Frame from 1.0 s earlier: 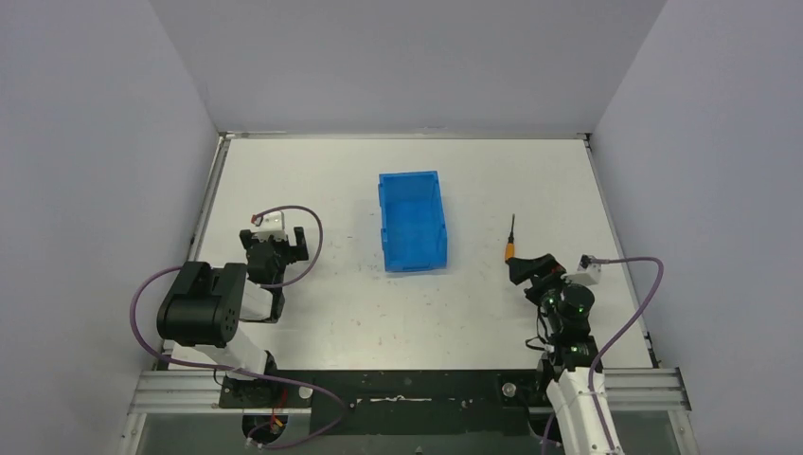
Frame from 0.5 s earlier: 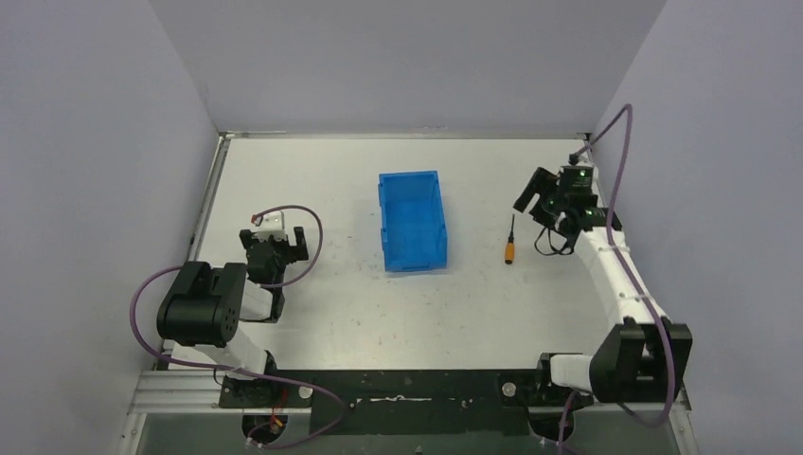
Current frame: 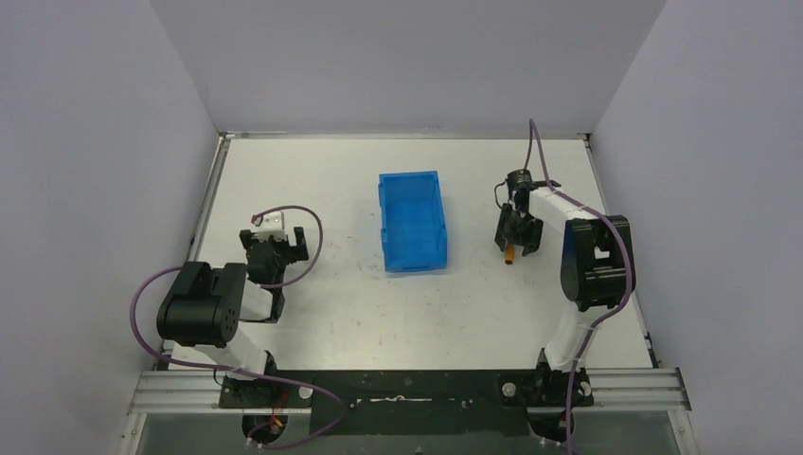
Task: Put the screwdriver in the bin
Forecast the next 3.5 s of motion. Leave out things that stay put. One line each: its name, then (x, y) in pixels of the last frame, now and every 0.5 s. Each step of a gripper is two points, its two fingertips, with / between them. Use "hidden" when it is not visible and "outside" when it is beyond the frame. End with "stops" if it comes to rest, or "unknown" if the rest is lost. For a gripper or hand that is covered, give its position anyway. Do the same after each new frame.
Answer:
orange-handled screwdriver: (511, 240) (495, 182) (427, 191) (406, 225) (409, 231) (413, 229) stops
right gripper: (501, 248)/(522, 253) (486, 192)/(502, 197) (420, 203)/(434, 203) (403, 238)/(418, 235) (403, 244)/(426, 240) (392, 204)/(434, 204) (487, 219)/(518, 231) (506, 261)/(532, 271)

